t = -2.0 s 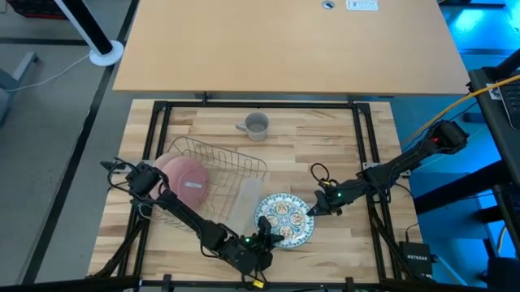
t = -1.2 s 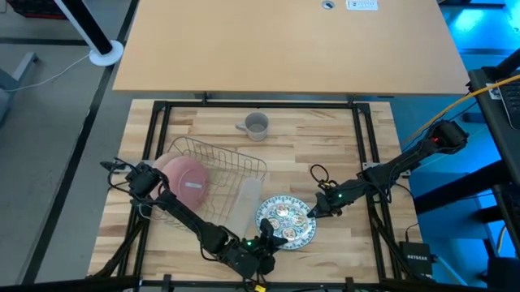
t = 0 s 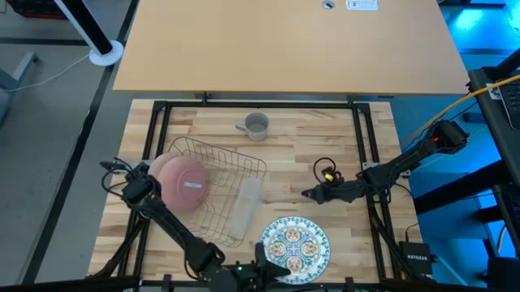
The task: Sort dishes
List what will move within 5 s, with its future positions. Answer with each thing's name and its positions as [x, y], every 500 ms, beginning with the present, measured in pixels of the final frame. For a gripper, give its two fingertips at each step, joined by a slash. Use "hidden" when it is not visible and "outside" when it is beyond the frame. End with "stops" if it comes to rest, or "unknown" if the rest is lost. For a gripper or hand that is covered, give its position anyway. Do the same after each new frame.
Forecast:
blue patterned plate with white back: [294, 250] [265, 227] [257, 222] [249, 168] [240, 114] [225, 145] [209, 175] [196, 197] [199, 194] stops
light pink plate: [171, 178] [171, 178] [171, 178] [171, 178] [171, 178] [171, 178] [171, 178] [171, 178] [172, 177] [173, 175] [178, 171]
robot's left gripper: [289, 273]/[289, 273] [271, 254]/[272, 254] [264, 243]/[264, 244] [254, 198]/[254, 199] [241, 111]/[241, 111] [210, 136]/[210, 136] [205, 168]/[206, 168] [216, 180]/[216, 180] [217, 173]/[218, 173] [213, 179]/[215, 179] [221, 170]/[222, 170]

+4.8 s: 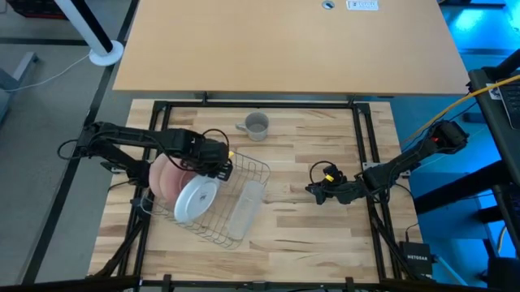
blue patterned plate with white back: [197, 197] [206, 189] [214, 183] [214, 181] stops
wire dish rack: [208, 191] [217, 183] stops
dark pink plate: [185, 181] [196, 173] stops
light pink plate: [173, 175] [186, 164] stops
robot's left gripper: [216, 173]/[217, 173] [222, 164]/[224, 165] [228, 159]/[230, 159] [227, 155]/[231, 157] [222, 141]/[229, 145] [197, 116]/[202, 123] [182, 152]/[178, 161] [193, 169]/[189, 178] [190, 168]/[186, 178] [191, 175]/[186, 185] [198, 169]/[196, 178]
robot's right gripper: [305, 187]/[308, 185] [305, 187]/[308, 185] [305, 188]/[308, 185] [305, 188]/[308, 185] [305, 188]/[308, 185] [306, 184]/[308, 181] [335, 147]/[335, 143] [333, 148]/[335, 143] [329, 152]/[332, 148] [329, 152]/[333, 148] [327, 158]/[329, 154]

